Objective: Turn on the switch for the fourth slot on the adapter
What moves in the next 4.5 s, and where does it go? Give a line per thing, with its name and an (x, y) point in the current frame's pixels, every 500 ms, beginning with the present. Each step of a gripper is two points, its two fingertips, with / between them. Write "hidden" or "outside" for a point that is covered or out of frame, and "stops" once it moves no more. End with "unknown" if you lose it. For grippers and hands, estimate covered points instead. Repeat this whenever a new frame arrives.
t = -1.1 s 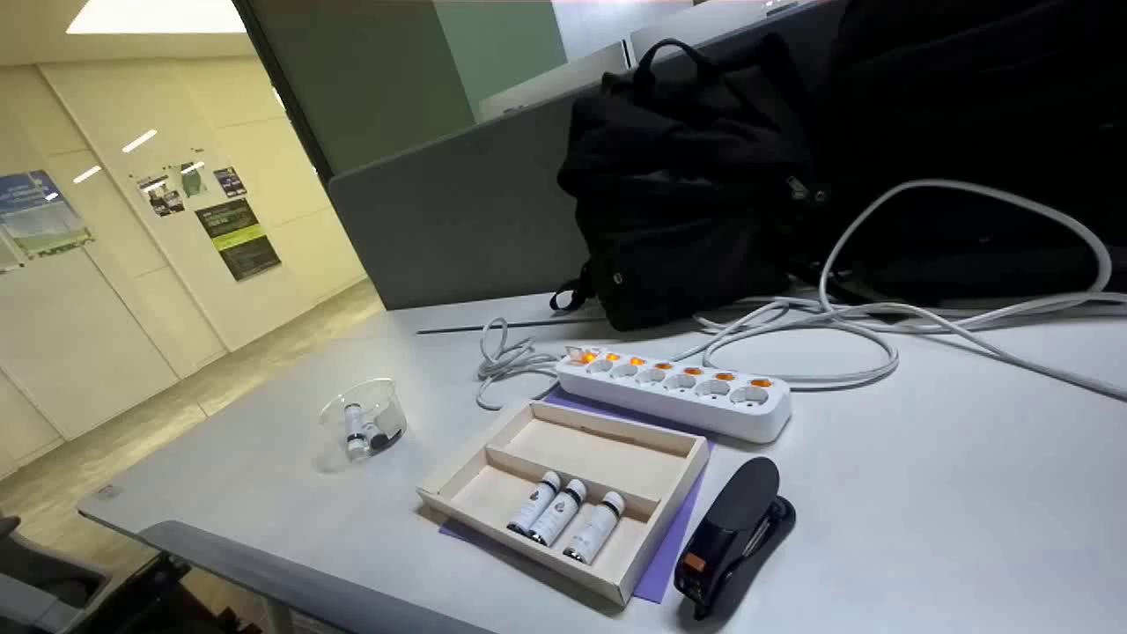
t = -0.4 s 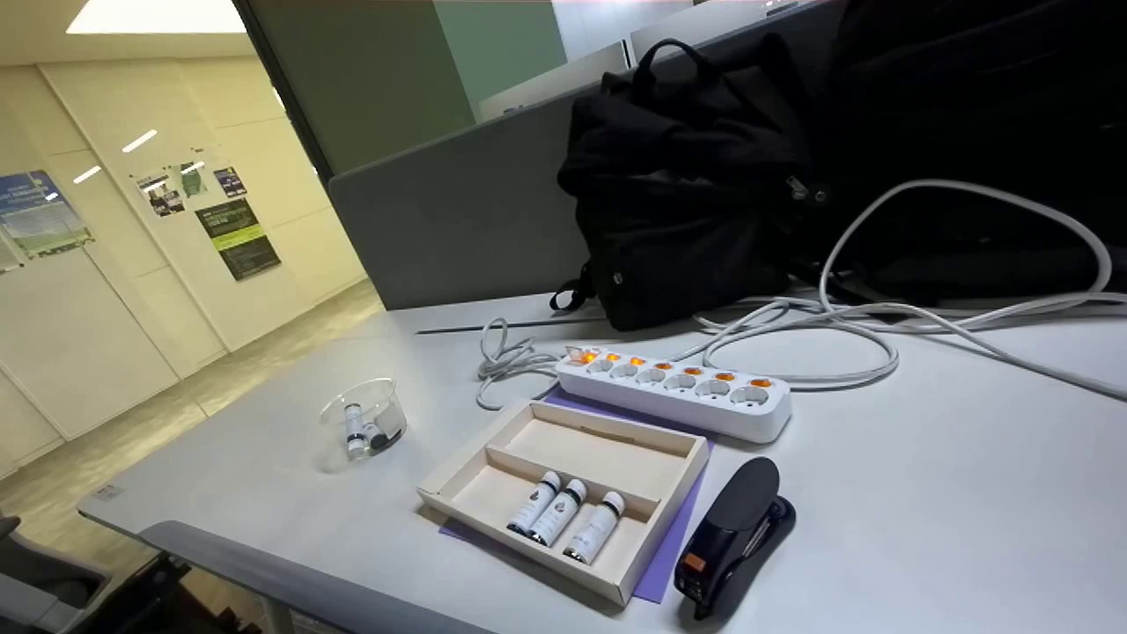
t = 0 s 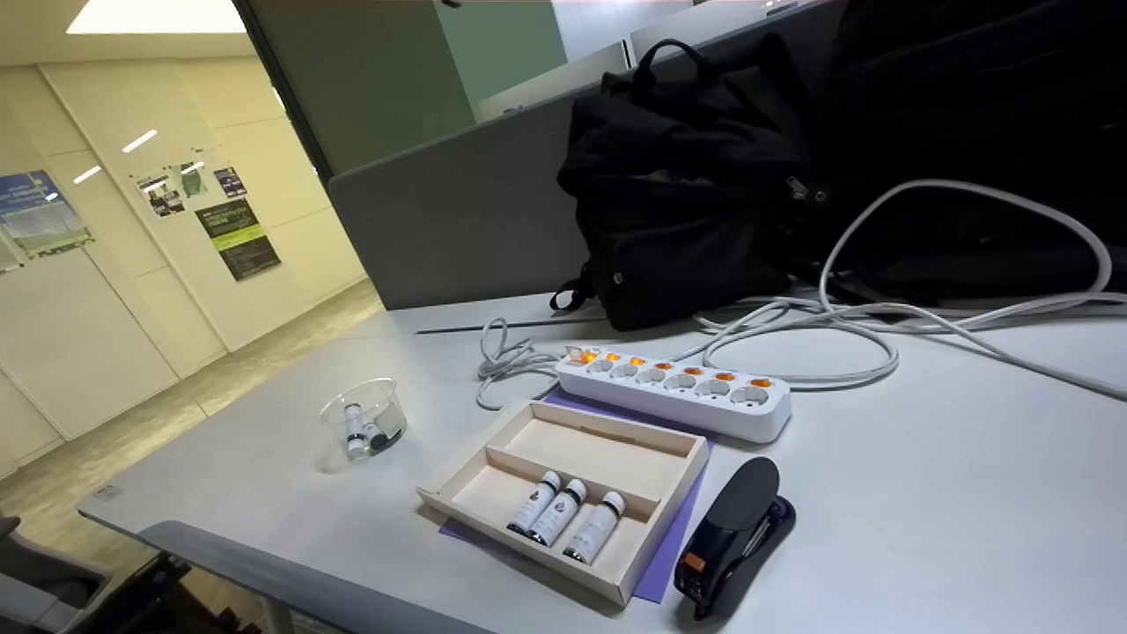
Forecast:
black robot gripper: outside (603, 121)/(646, 110) (637, 220)/(645, 218) (640, 228)/(647, 226) (648, 315)/(655, 313) (671, 352)/(678, 350) (675, 362)/(682, 360) stops

